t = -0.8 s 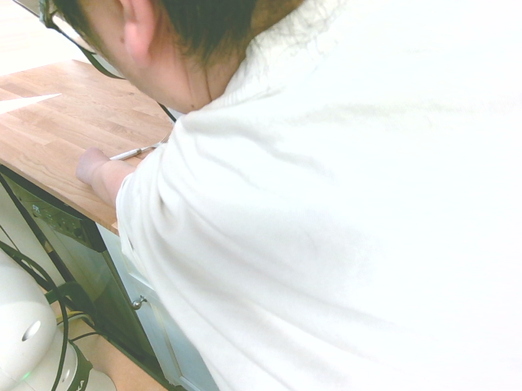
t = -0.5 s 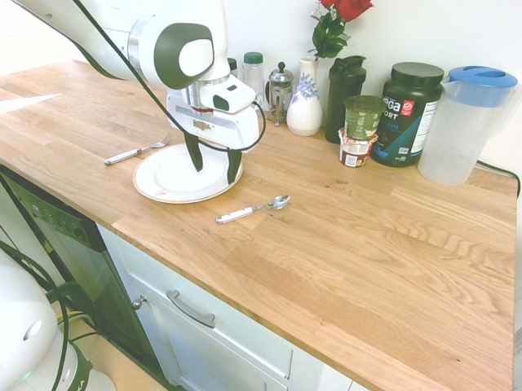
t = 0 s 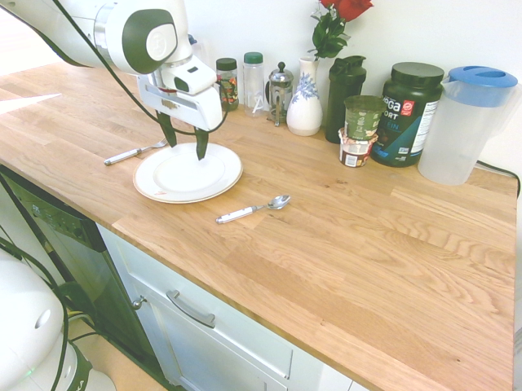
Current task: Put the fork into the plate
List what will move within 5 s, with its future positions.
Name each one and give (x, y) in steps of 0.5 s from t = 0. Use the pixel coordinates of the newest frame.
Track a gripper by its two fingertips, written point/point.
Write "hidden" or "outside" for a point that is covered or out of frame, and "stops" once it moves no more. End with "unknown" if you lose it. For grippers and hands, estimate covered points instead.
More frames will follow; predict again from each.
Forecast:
white-handled fork: (138, 151) (138, 151) (138, 151) (138, 151) (138, 151) (138, 151) (140, 151) (146, 151) (160, 150) (174, 149) (181, 152)
gripper: (196, 152)/(171, 141) (150, 130)/(131, 118) (132, 137)/(116, 126) (127, 154)/(112, 141) (127, 161)/(113, 147) (122, 161)/(112, 151) (121, 159)/(118, 155) (124, 156)/(124, 156) (138, 125)/(137, 124) (155, 143)/(154, 142) (157, 167)/(157, 166)

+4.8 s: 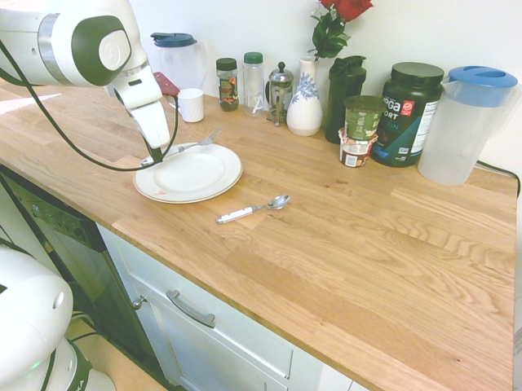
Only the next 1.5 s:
white-handled fork: (182, 149) (181, 157) (180, 166) (179, 173)
gripper: (158, 157)/(157, 156) (156, 176)/(156, 175) (154, 178)/(154, 178) (157, 178)/(154, 173)

